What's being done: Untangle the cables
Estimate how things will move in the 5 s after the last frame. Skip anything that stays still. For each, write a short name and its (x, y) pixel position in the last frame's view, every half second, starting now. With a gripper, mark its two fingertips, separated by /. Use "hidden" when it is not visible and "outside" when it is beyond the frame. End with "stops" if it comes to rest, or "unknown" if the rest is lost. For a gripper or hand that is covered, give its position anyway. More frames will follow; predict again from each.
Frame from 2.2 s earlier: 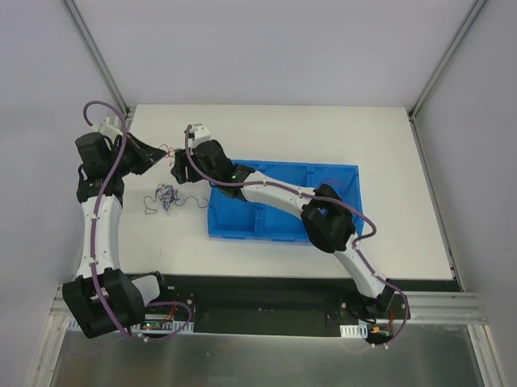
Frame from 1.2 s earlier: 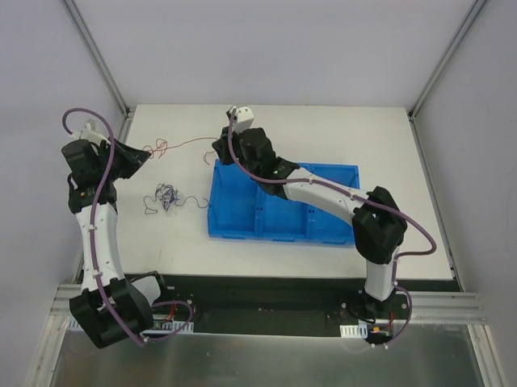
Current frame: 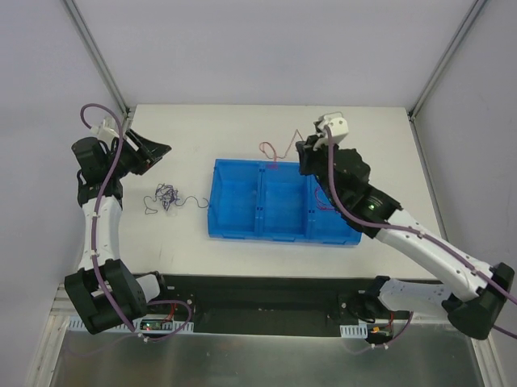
red cable: (278, 150) (296, 167) (315, 184) (330, 198) stops
robot's left gripper: (161, 153)/(169, 145) (162, 152)/(169, 145) (162, 152)/(169, 145) (162, 152)/(168, 145) (158, 170)/(167, 161) (150, 211)/(161, 193) (161, 213)/(165, 202) (160, 216)/(164, 206) (160, 204)/(163, 198) (150, 196)/(154, 190) (154, 201)/(158, 195)
robot's right gripper: (297, 142)/(297, 142) (337, 176)/(337, 176) (331, 192)/(339, 193) (311, 180)/(328, 179) (195, 155)/(212, 144) (179, 178)/(187, 156) (174, 211)/(176, 188) (188, 200)/(195, 177) (191, 191)/(200, 166) (199, 195)/(207, 170) (198, 193)/(207, 168)

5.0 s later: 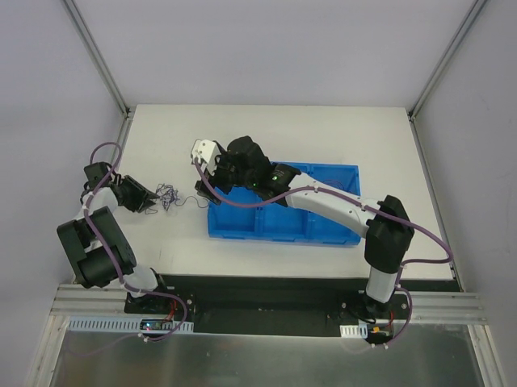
white cable: (167, 198) (167, 197) (154, 182) (144, 162) (129, 121) (117, 96) (118, 100) (119, 100) (122, 110) (83, 110) (89, 85)
white cable: (170, 202) (170, 201) (163, 195) (156, 188) (161, 182) (174, 187) (179, 193) (183, 194) stops
dark purple cable tangle: (169, 198) (170, 196) (165, 193) (157, 188) (159, 180) (167, 184) (168, 189) stops
robot's left gripper: (154, 201)/(157, 196) (154, 195)/(155, 194) (141, 166)/(142, 165) (126, 129)/(127, 128) (85, 56)/(86, 55) (56, 15)/(57, 14) (67, 21)/(68, 20) (76, 23)/(77, 22) (68, 15)/(68, 14) outside outside
robot's right gripper: (198, 193)/(207, 168) (194, 189)/(206, 165) (165, 185)/(179, 170) (152, 181)/(160, 176) (171, 173)/(171, 173) (166, 174)/(167, 173) (163, 186)/(177, 177) (146, 169)/(154, 150) (149, 174)/(149, 174) (163, 177)/(163, 177) (165, 182)/(176, 175)

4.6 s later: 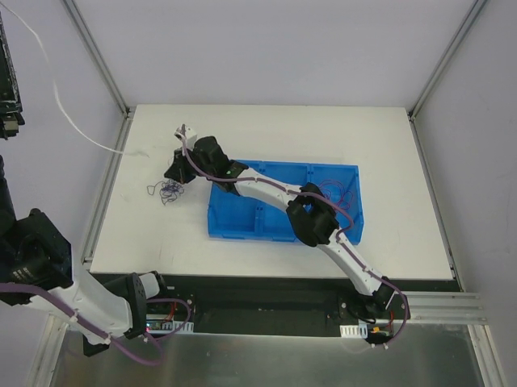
white cable: (69, 109) (97, 76) (197, 144) (222, 173) (233, 188) (235, 183) (274, 179) (280, 182) (283, 190) (280, 209) (280, 213)
robot's left gripper: outside (59, 10)/(59, 9) (176, 98)/(176, 97) (218, 137)/(218, 136) (211, 144)/(211, 143) (215, 148)/(215, 146) (199, 145)/(212, 136) (196, 153)/(212, 146) (199, 169)/(217, 163) (184, 188)/(207, 178) (190, 191)/(205, 180)
robot's right gripper: (166, 175)/(166, 175) (169, 181)/(184, 171) (234, 141)/(249, 132) (221, 167)/(230, 157) (218, 157)/(225, 150) (224, 156)/(224, 156) (274, 141)/(274, 141) (281, 162)/(281, 162) (281, 169)/(281, 169) (283, 188)/(283, 188) (274, 197)/(286, 193)

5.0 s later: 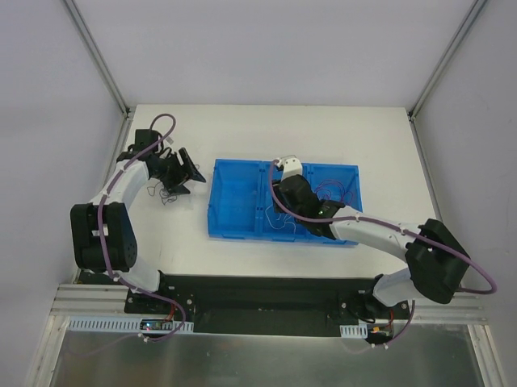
white cable: (184, 194) (184, 194) (184, 194) (185, 184) (178, 163) (166, 147) (187, 145) (188, 140) (186, 138) (187, 139) (181, 143)
robot's left gripper: (190, 190)/(204, 179) (191, 178)/(200, 173) (194, 183)/(201, 179) (194, 180)/(195, 179) (162, 136)/(163, 136) (151, 112)/(153, 112) (179, 130)/(180, 130) (175, 122)/(176, 122) (177, 116)/(177, 116) stops
robot's right gripper: (274, 197)/(286, 193) (274, 193)/(293, 187) (274, 193)/(292, 188) (274, 193)/(292, 189) (276, 192)/(294, 188) (277, 192)/(295, 187) (244, 177)/(260, 165) (185, 152)/(196, 141) (191, 169)/(206, 155) (192, 171)/(196, 165) (188, 177)/(195, 170)

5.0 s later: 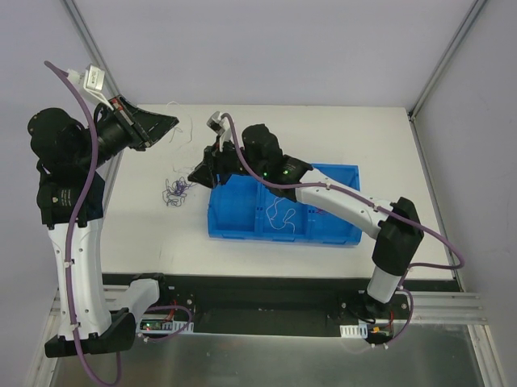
white cable: (181, 143) (182, 143) (185, 143) (186, 143) (184, 143) (185, 143) (185, 144) (183, 146) (189, 138) (200, 146) (247, 168)
robot's left gripper: (177, 117)/(177, 116) (177, 118)/(178, 118) (177, 118)/(178, 118) (178, 119)/(178, 119) (178, 119)/(178, 119) (177, 120)/(178, 120) (176, 121)/(177, 120) (80, 148)/(82, 147) (110, 134)/(112, 134) (91, 150)/(93, 150) (200, 137)/(201, 137)
robot's right gripper: (188, 178)/(195, 170) (188, 176)/(192, 171) (190, 181)/(201, 169) (196, 173)/(205, 161) (188, 185)/(195, 176) (188, 183)/(193, 176) (194, 177)/(194, 177) (250, 148)/(250, 148) (273, 143)/(273, 143) (316, 141)/(316, 141) (304, 150)/(304, 150)

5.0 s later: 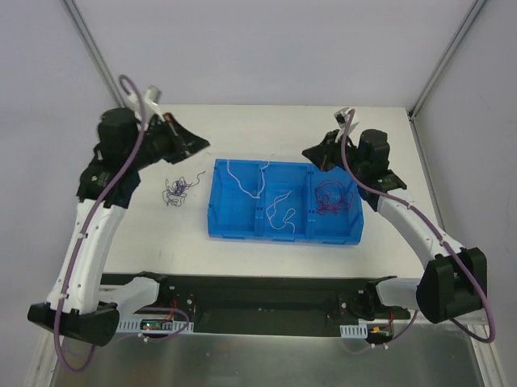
white cable: (253, 171) (275, 184) (291, 196) (285, 204) stops
dark purple cable tangle: (179, 191) hidden hidden (179, 191) (179, 191) (179, 191) (179, 191) (180, 189) (183, 183) (173, 173) (170, 173)
robot's left gripper: (207, 141)/(208, 141) (276, 171)/(277, 171) (283, 184)/(289, 183) (236, 176)/(253, 172) (180, 171)/(207, 165) (166, 183)/(183, 177) (174, 184)/(183, 180) (181, 183)/(186, 179) (181, 172)/(181, 172) (165, 160)/(166, 160) (164, 160)/(165, 159)
robot's right gripper: (303, 152)/(303, 152) (300, 170)/(300, 170) (300, 176)/(300, 176) (294, 178)/(295, 177) (286, 184)/(293, 177) (252, 156)/(261, 147) (215, 141)/(225, 130) (217, 149)/(226, 139) (215, 153)/(225, 143) (190, 153)/(199, 149) (189, 163)/(196, 159)

